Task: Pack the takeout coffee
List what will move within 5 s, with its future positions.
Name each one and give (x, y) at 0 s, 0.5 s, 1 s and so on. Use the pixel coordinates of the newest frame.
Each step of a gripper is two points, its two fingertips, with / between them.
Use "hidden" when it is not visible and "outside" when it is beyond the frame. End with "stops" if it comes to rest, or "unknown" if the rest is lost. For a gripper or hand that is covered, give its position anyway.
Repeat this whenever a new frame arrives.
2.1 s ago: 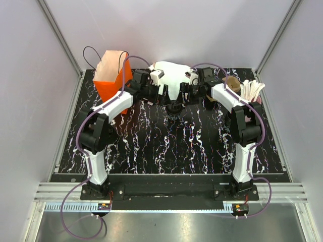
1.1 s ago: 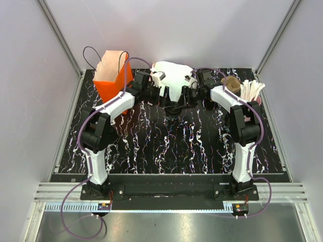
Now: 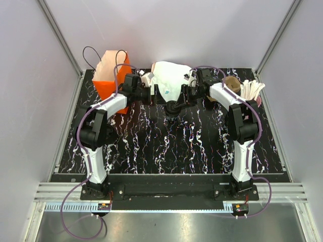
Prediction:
black lidded coffee cup: (172, 110) (173, 112) (174, 114) (174, 114) (175, 114) (176, 114) (176, 116) (176, 118) (177, 119) stops
robot's left gripper: (158, 103)/(166, 103) (161, 105)/(167, 105) (161, 111)/(166, 110) (164, 110)/(166, 110) (166, 110)/(167, 110) (163, 110)/(167, 109) (162, 107)/(166, 106) (169, 112)/(173, 112) (169, 111)/(172, 110) (168, 112)/(171, 112) (168, 114)/(171, 113)
robot's right gripper: (175, 107)/(179, 108) (176, 109)/(180, 110) (177, 110)/(180, 111) (177, 110)/(180, 111) (177, 110)/(181, 111) (178, 110)/(181, 111) (179, 112)/(182, 113) (178, 114)/(182, 114) (179, 114)/(182, 114) stops

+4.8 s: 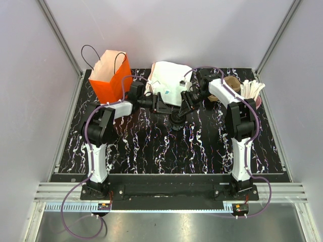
black lidded coffee cup: (177, 120) (177, 121) (178, 122) (179, 122) (178, 123) (177, 125) (176, 126) stops
robot's left gripper: (169, 113)/(171, 112) (169, 114)/(171, 113) (171, 115)/(172, 115) (169, 116)/(173, 115) (168, 116)/(172, 115) (171, 116)/(174, 115) (171, 116)/(173, 116) (168, 117)/(171, 117) (160, 108)/(165, 109) (160, 121)/(164, 121) (162, 124)/(166, 124)
robot's right gripper: (180, 116)/(182, 116) (180, 117)/(182, 117) (180, 117)/(183, 117) (180, 118)/(183, 117) (180, 118)/(183, 117) (178, 121)/(181, 120) stops

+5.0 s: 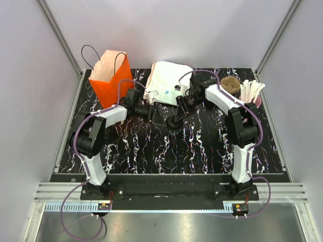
robot's left gripper: (162, 124)/(166, 124) (164, 123)/(167, 124) (165, 124)/(168, 124) (167, 126)/(170, 126) (168, 126)/(169, 126) (169, 126)/(171, 126) (170, 126)/(173, 126) (167, 123)/(172, 124) (166, 121)/(171, 123) (165, 120)/(171, 122) (165, 114)/(171, 116)
robot's right gripper: (177, 120)/(180, 120) (177, 120)/(180, 120) (177, 120)/(180, 120) (177, 120)/(180, 119) (177, 120)/(180, 119) (178, 119)/(182, 118) (179, 118)/(182, 117) (179, 117)/(182, 116) (179, 117)/(183, 116) (179, 116)/(183, 115) (180, 117)/(186, 115)

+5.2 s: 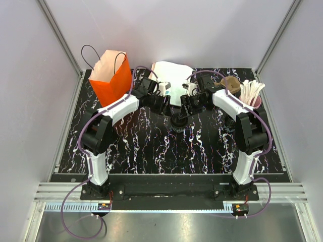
robot's left gripper: (165, 114)/(171, 115) (165, 114)/(171, 115) (167, 113)/(172, 115) (165, 115)/(171, 116) (167, 116)/(172, 116) (168, 115)/(173, 116) (169, 118)/(173, 118) stops
robot's right gripper: (180, 118)/(187, 116) (181, 119)/(189, 117) (182, 115)/(190, 114) (191, 116)/(195, 117) (190, 120)/(193, 120) (190, 121)/(192, 121) (189, 121)/(191, 122) (189, 122)/(190, 122) (188, 122)/(189, 123) (187, 123)/(188, 124) (186, 125)/(187, 125)

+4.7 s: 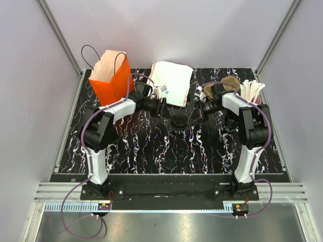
black lidded coffee cup: (179, 124) (178, 124) (178, 124) (178, 123) (179, 122) (179, 119) (173, 121) (175, 135) (174, 151) (171, 162) (171, 164)
robot's left gripper: (168, 119)/(172, 119) (169, 118)/(172, 118) (169, 117)/(172, 118) (168, 117)/(173, 117) (167, 117)/(172, 118) (166, 116)/(173, 117) (168, 112)/(175, 113) (169, 117)/(176, 118) (167, 122)/(173, 124) (154, 117)/(161, 121) (126, 106)/(135, 109)
robot's right gripper: (187, 124)/(188, 124) (186, 126)/(187, 126) (186, 125)/(187, 126) (186, 124)/(188, 125) (187, 122)/(191, 122) (187, 119)/(193, 118) (188, 119)/(193, 118) (183, 118)/(188, 118) (187, 130)/(190, 127) (180, 152)/(182, 140) (165, 166)/(169, 151)

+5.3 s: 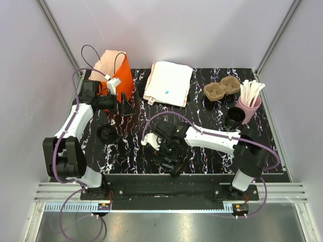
black lidded coffee cup: (172, 164) (175, 158) (182, 141) (183, 133) (183, 122) (182, 113) (178, 111) (180, 114) (181, 113) stops
robot's left gripper: (127, 109)/(136, 112) (127, 109)/(136, 112) (128, 111)/(137, 114) (140, 116)/(148, 122) (165, 111)/(173, 119) (173, 111)/(181, 120) (169, 102)/(178, 112) (170, 100)/(179, 111) (171, 107)/(178, 117) (174, 104)/(182, 114) (173, 106)/(180, 117)
robot's right gripper: (166, 169)/(169, 154) (173, 164)/(177, 149) (178, 147)/(184, 134) (174, 134)/(181, 122) (191, 117)/(199, 110) (193, 118)/(200, 110) (194, 114)/(200, 106) (191, 111)/(196, 106) (191, 115)/(194, 112) (193, 117)/(198, 112) (191, 110)/(197, 106)

